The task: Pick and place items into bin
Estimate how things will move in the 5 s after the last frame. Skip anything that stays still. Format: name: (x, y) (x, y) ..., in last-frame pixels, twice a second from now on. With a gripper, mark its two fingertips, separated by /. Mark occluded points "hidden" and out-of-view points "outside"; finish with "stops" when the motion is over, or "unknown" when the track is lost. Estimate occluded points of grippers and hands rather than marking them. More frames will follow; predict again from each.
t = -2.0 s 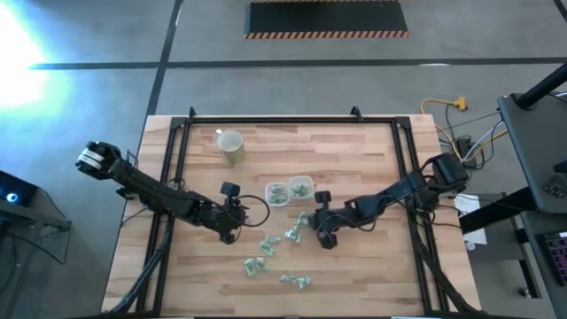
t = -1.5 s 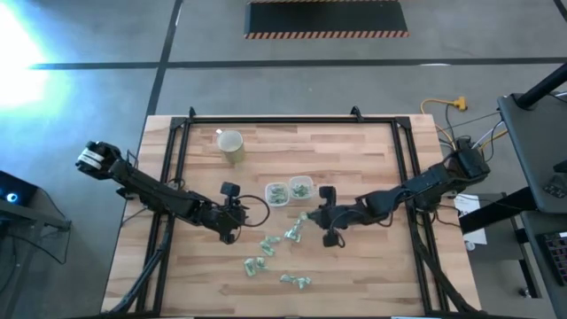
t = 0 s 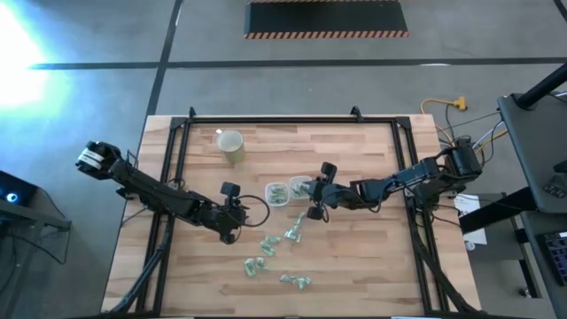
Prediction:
green wrapped candy: (267, 248) (267, 248) (267, 248) (268, 250) (267, 250) (266, 241) (269, 222) (272, 202) (274, 194) stops
robot's left gripper: (249, 209)/(248, 215) (255, 230)/(253, 236) (262, 241)/(259, 247) (264, 243)/(262, 249) (263, 246)/(262, 246) (267, 230)/(267, 230) (269, 193)/(269, 193) (270, 187)/(270, 187) (271, 188)/(271, 188) (270, 185)/(271, 190) (269, 192)/(270, 198)

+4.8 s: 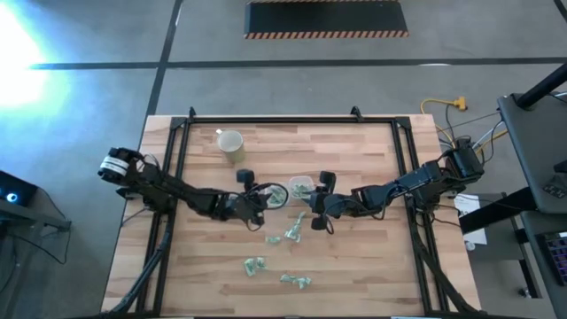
robot's left gripper: (270, 186)/(271, 192) (266, 204)/(266, 210) (259, 232)/(256, 239) stops
robot's right gripper: (303, 198)/(303, 194) (302, 217)/(302, 213) (300, 227)/(299, 223) (300, 223)/(299, 219) (300, 223)/(299, 217) (300, 224)/(299, 217) (298, 222)/(297, 216) (300, 223)/(299, 216) (299, 225)/(298, 219) stops

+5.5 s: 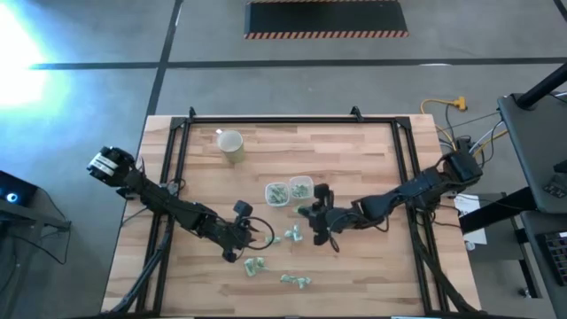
green wrapped candy: (300, 210) (303, 188) stops
green wrapped candy: (273, 239) (273, 239) (273, 239) (273, 239) (273, 239) (273, 239) (273, 235) (274, 223) (279, 210) (280, 199) (279, 198)
robot's left gripper: (258, 231)/(256, 238) (258, 231)/(256, 238) (258, 231)/(256, 238) (261, 239)/(258, 246) (268, 241)/(266, 247) (270, 237)/(268, 243) (268, 239)/(268, 239) (270, 230)/(270, 230) (276, 212)/(276, 212) (277, 196)/(277, 196) (275, 194)/(276, 197)
robot's right gripper: (299, 210)/(299, 210) (300, 187)/(300, 187) (301, 189)/(302, 187) (300, 194)/(302, 187) (301, 200)/(301, 195) stops

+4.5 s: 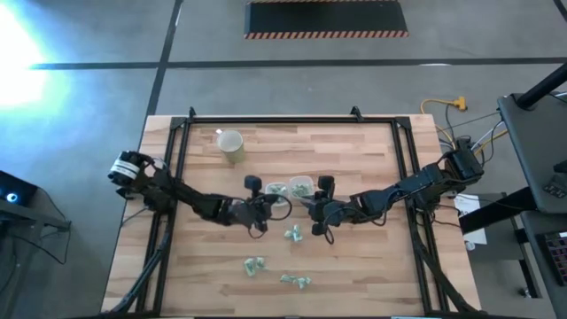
green wrapped candy: (293, 234) (293, 234) (293, 234) (293, 234) (293, 235) (295, 234) (298, 233) (302, 233) stops
robot's left gripper: (277, 196)/(277, 196) (275, 194)/(276, 197) (273, 195)/(273, 202) (266, 213)/(266, 220) (261, 218)/(261, 225) stops
robot's right gripper: (302, 201)/(303, 197) (302, 201)/(303, 198) (301, 224)/(301, 221) (297, 232)/(296, 226) (295, 241)/(293, 230) (297, 244)/(294, 232) (300, 241)/(299, 230) (309, 240)/(308, 228) (307, 241)/(306, 229) (304, 241)/(302, 230) (302, 241)/(300, 230)

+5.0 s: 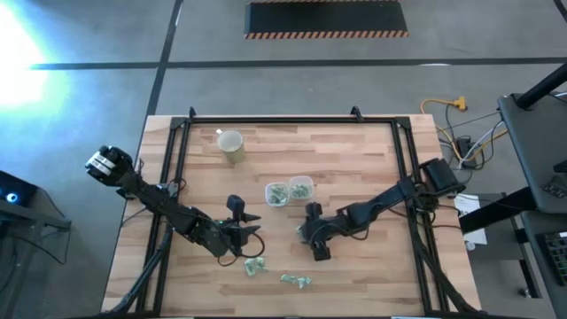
robot's left gripper: (260, 218)/(260, 225) (259, 218)/(259, 225) (259, 218)/(259, 225) (259, 218)/(259, 225) (259, 218)/(259, 225) (259, 217)/(259, 224) (259, 217)/(259, 224) (259, 218)/(259, 225) (256, 246)/(253, 253) (261, 258)/(257, 264) (264, 261)/(260, 267)
robot's right gripper: (302, 241)/(300, 230) (301, 239)/(299, 230) (299, 234)/(299, 234) (292, 240)/(292, 240) (288, 217)/(288, 217) (296, 191)/(296, 191) (297, 187)/(298, 187) (298, 191)/(300, 184) (299, 201)/(300, 194) (300, 205)/(301, 198) (300, 204)/(301, 199)

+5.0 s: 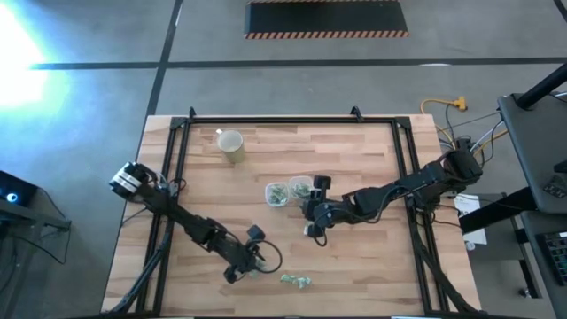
green wrapped candy: (260, 264) (260, 263) hidden hidden hidden (278, 193) stops
robot's left gripper: (264, 261)/(260, 267) (265, 260)/(263, 263) (266, 257)/(266, 257) (278, 232)/(278, 232) (279, 204)/(279, 204) (278, 189)/(278, 189) (278, 189)/(278, 191) (275, 188)/(275, 195) (260, 218)/(259, 226) (254, 239)/(251, 247) (253, 239)/(250, 247)
robot's right gripper: (300, 204)/(301, 199) (301, 204)/(301, 199) (301, 204)/(301, 199) (301, 204)/(302, 199) (302, 204)/(302, 199) (302, 203)/(302, 200) (301, 203)/(302, 200) (303, 218)/(303, 214) (307, 227)/(307, 222) (310, 232)/(309, 222) (308, 236)/(307, 227)

